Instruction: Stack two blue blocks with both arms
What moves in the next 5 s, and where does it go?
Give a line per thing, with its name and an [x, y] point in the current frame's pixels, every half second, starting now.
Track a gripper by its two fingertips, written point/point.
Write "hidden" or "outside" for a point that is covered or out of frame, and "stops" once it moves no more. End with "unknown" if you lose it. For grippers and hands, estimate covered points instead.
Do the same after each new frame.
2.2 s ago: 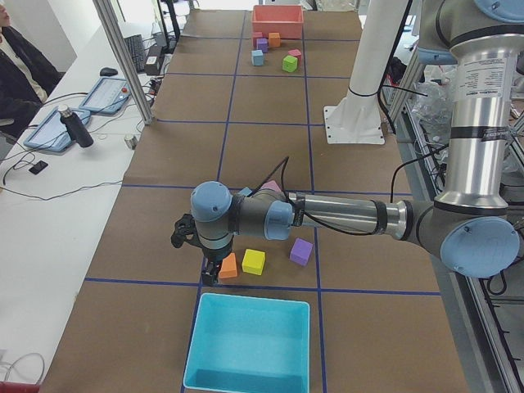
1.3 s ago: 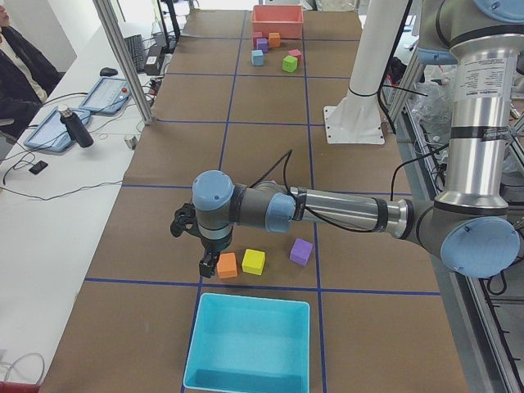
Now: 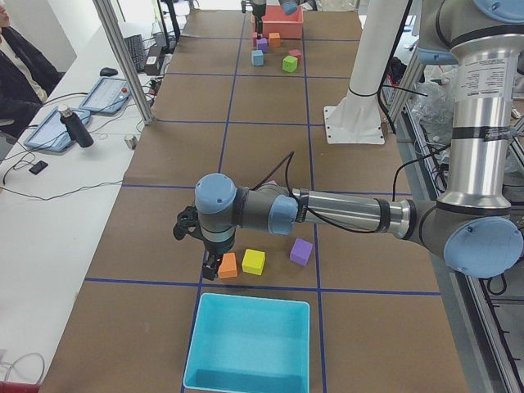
light blue block: [257, 58] [257, 58] [257, 58] [257, 58] [256, 65] [255, 80] [253, 95] [254, 105] [257, 112] [259, 117] [259, 118]
robot's right gripper: [259, 39]/[257, 32] [259, 52]/[256, 43] [258, 58]/[255, 50] [259, 64]/[255, 56] [257, 63]/[255, 59] [249, 66]/[248, 61] [247, 95]/[247, 89] [252, 117]/[253, 110] [256, 122]/[257, 115] stops

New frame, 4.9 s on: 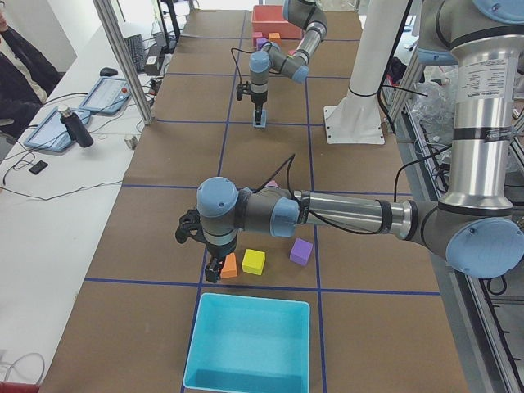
light blue block: [246, 200] hidden [246, 200] [246, 200] [246, 200] [246, 200] [246, 200] [246, 200] [246, 200] [246, 200] [246, 189]
robot's left gripper: [217, 277]/[229, 250] [215, 275]/[228, 248] [193, 252]/[207, 226] [185, 228]/[201, 206] [195, 216]/[213, 198] [209, 207]/[225, 191] [222, 200]/[239, 186] [233, 201]/[249, 187] [236, 203]/[251, 190] [240, 209]/[254, 196] [243, 206]/[252, 197]
robot's right gripper: [257, 124]/[258, 116] [248, 115]/[250, 104] [236, 79]/[237, 69] [238, 41]/[237, 33] [256, 11]/[253, 3] [270, 4]/outside stops

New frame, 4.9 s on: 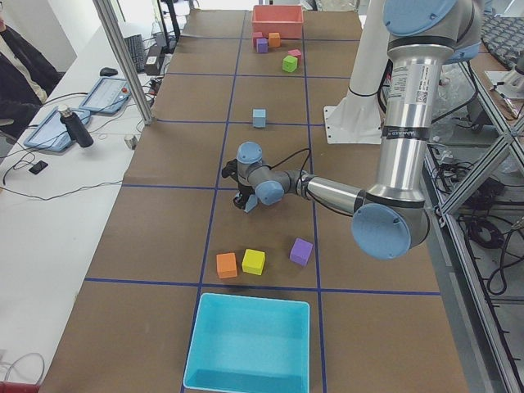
light blue block: [246, 200] [244, 163] [243, 129] [250, 113] [256, 100] [257, 103] [259, 105] [259, 107] [259, 107] [259, 108] hidden
robot's left gripper: [243, 208]/[252, 199] [240, 187]/[248, 178] [244, 135]/[247, 126] [255, 110]/[255, 102] [259, 109]/[258, 102] [261, 113]/[260, 106] [263, 114]/[262, 107] [262, 115]/[261, 108] [261, 115]/[260, 107] [260, 112]/[260, 100] [257, 106]/[258, 92]

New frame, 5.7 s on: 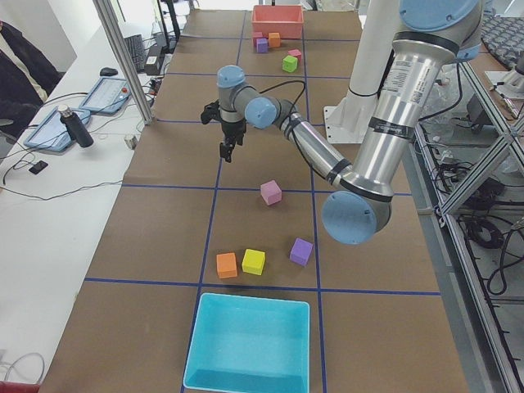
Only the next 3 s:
robot's left gripper: [229, 159]/[240, 144] [204, 237]/[221, 216] [203, 291]/[219, 264] [202, 286]/[219, 259] [205, 288]/[222, 261] [206, 290]/[223, 262] [208, 291]/[224, 264]

